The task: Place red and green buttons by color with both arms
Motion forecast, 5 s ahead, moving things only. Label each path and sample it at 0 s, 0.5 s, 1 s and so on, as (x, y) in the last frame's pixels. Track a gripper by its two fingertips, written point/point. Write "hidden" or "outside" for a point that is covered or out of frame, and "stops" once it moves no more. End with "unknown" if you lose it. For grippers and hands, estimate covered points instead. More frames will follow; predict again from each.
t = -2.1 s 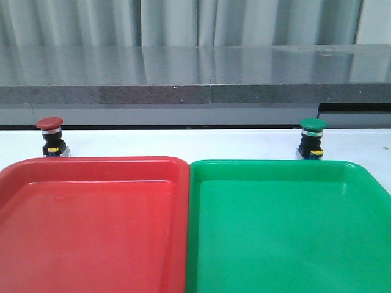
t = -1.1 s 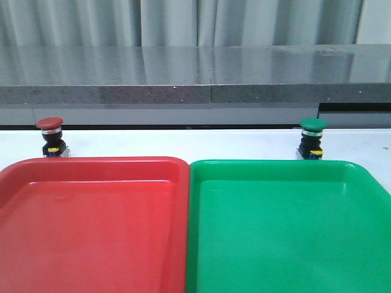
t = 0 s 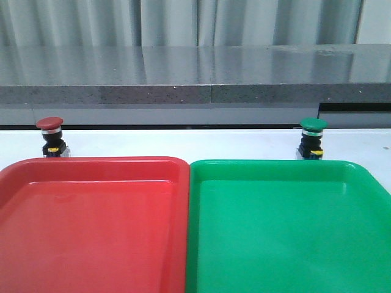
red push button: (53, 140) (53, 140) (53, 140) (53, 140) (53, 140) (52, 140) (45, 102) (67, 114) (71, 152) (71, 171) (75, 180)
robot's left gripper: outside outside (25, 85)/(66, 84) (47, 115)/(84, 115) (46, 130)/(81, 130) (56, 135)/(75, 135) (45, 91)/(65, 89) (68, 106)/(89, 103) (71, 143)/(93, 140) (72, 172)/(94, 169) (74, 176)/(117, 171)

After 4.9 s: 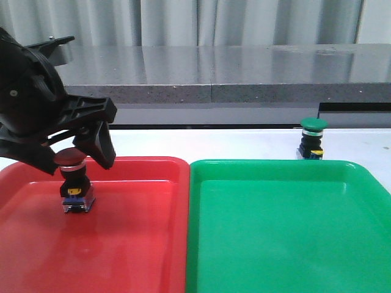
robot's left gripper: (75, 176)/(116, 171) (59, 139)/(103, 131) outside/(3, 11) outside stops

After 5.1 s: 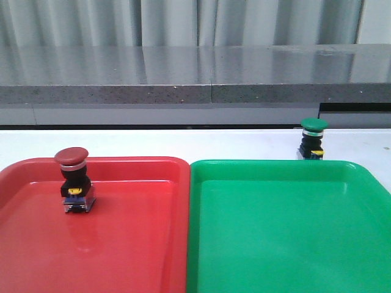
green push button: (312, 142) (312, 142) (312, 142) (312, 142) (312, 142) (312, 142) (312, 142) (311, 139) (312, 114) (312, 96) (306, 131)
robot's right gripper: outside outside outside outside (388, 30)/outside (304, 86)/(347, 89) (284, 123)/(322, 125) (291, 142)/(314, 144) (292, 104)/(314, 106) (288, 101)/(314, 104) (276, 155)/(303, 158)

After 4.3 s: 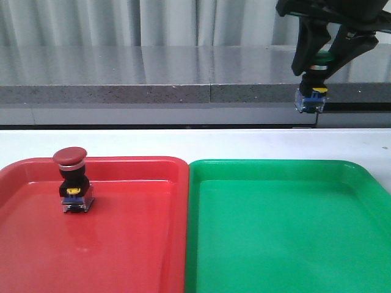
green push button: (315, 82) (308, 117) (302, 152) (296, 181) stops
robot's right gripper: (291, 80)/(315, 83) (284, 147)/(311, 150) (274, 167)/(301, 170) (268, 175)/(300, 179) (262, 131)/(312, 137) (348, 10)/outside outside outside stops

